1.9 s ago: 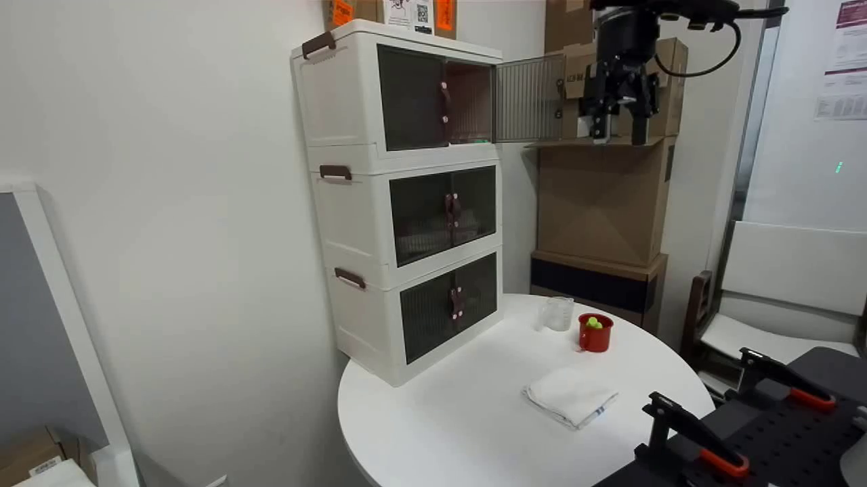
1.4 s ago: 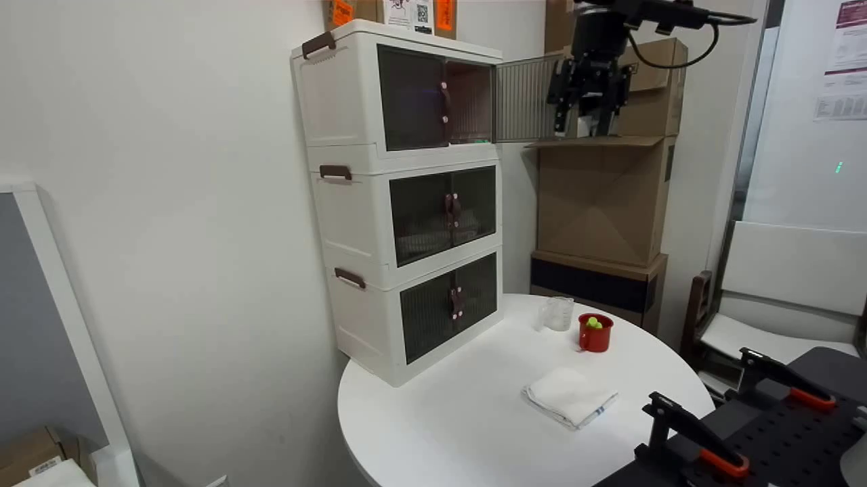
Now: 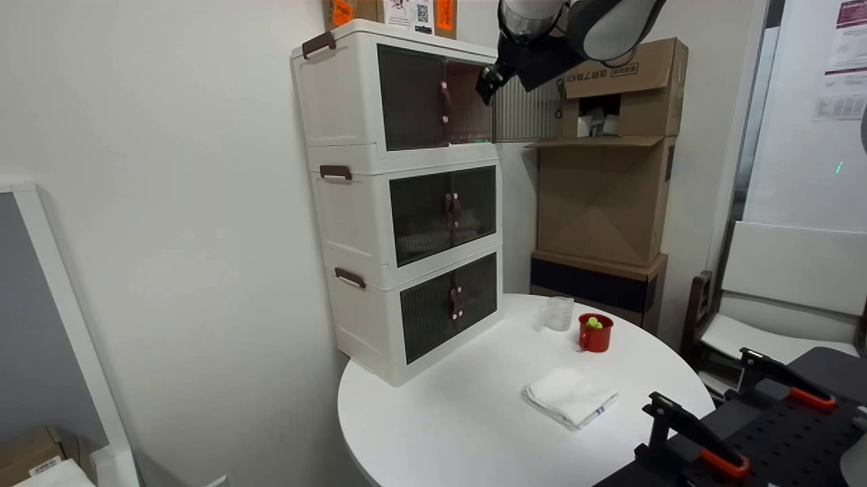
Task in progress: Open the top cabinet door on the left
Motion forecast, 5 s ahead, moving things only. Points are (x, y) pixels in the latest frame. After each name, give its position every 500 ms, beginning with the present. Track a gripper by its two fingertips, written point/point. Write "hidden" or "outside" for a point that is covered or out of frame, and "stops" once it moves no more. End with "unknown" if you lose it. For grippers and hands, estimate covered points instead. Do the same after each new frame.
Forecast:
gripper: (520, 85)/(487, 103) (530, 56)/(495, 76) (529, 67)/(486, 80) (542, 100)/(499, 104) (537, 85)/(497, 82) (516, 77)/(478, 73) (486, 92)/(448, 93) (492, 99)/(456, 103) (484, 102)/(449, 107) (471, 105)/(435, 111) (464, 101)/(428, 106)

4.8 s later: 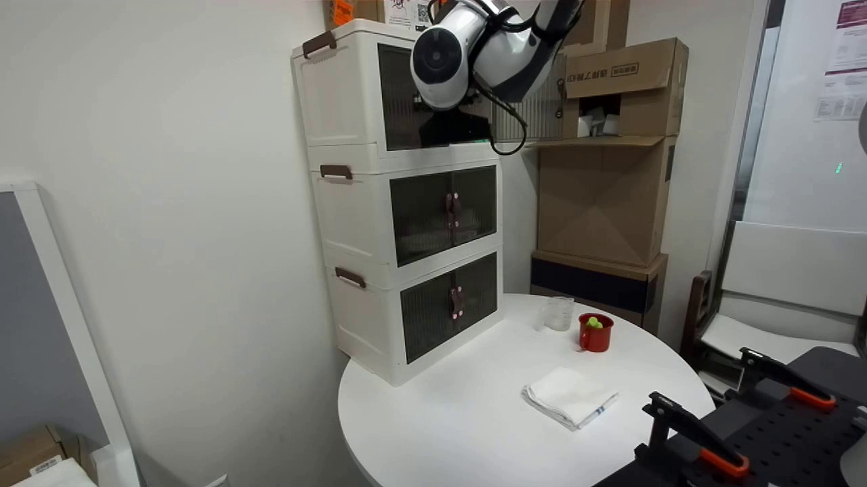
gripper: (464, 104)/(428, 109) (471, 98)/(435, 103) (471, 104)/(445, 107) (455, 106)/(448, 107) (462, 104)/(459, 104) (470, 102)/(467, 103) (486, 96)/(463, 103) (493, 93)/(454, 105) (497, 59)/(456, 73) (518, 23)/(476, 31) (526, 32)/(483, 38)

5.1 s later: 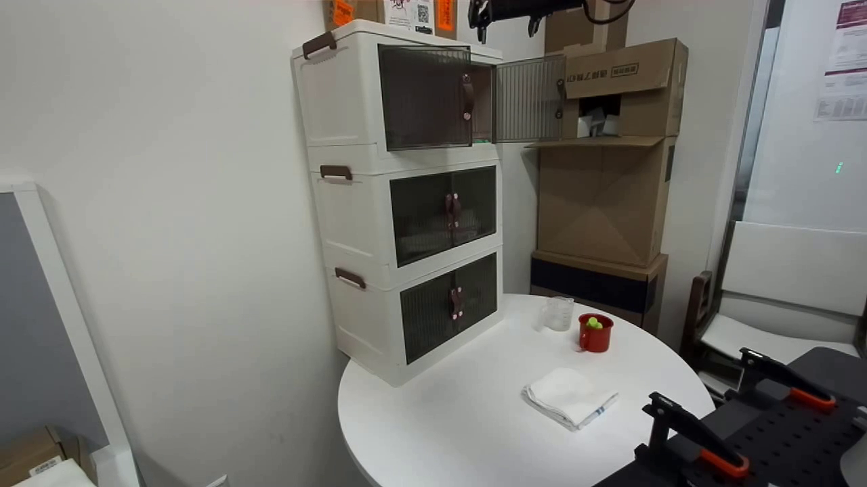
dark translucent cabinet door with brown handle: (427, 97) (427, 97) (427, 97) (427, 97) (427, 97) (427, 97) (427, 97) (427, 94) (425, 91) (415, 89) (408, 87)
gripper: (526, 32)/(483, 39) (518, 59)/(477, 70) (536, 15)/(501, 34) outside/(512, 11) (506, 34)/(502, 46) (489, 52)/(499, 57) (479, 56)/(500, 49) (468, 64)/(492, 52) (463, 56)/(477, 38) (444, 49)/(440, 27) (437, 47)/(427, 26)

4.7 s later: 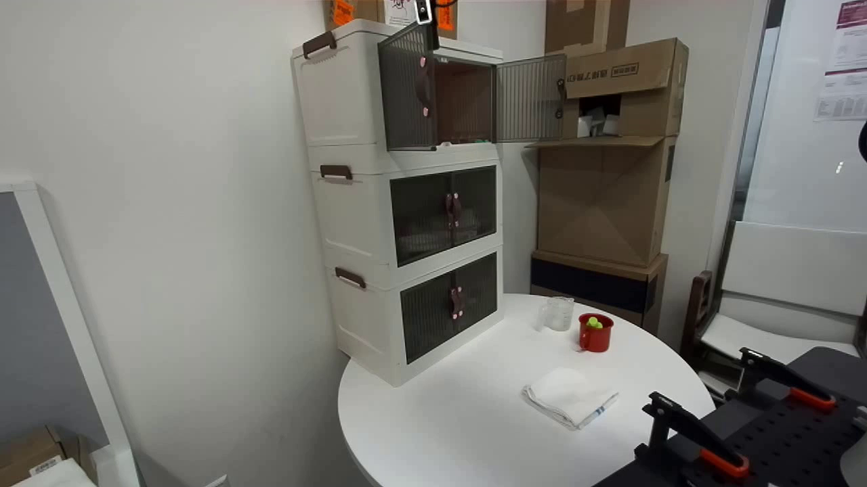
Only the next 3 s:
gripper: (437, 51)/(428, 30) (460, 12)/outside outside (563, 62)/(548, 61) (568, 157)/(546, 166) (609, 227)/(581, 242) (608, 262)/(578, 280)

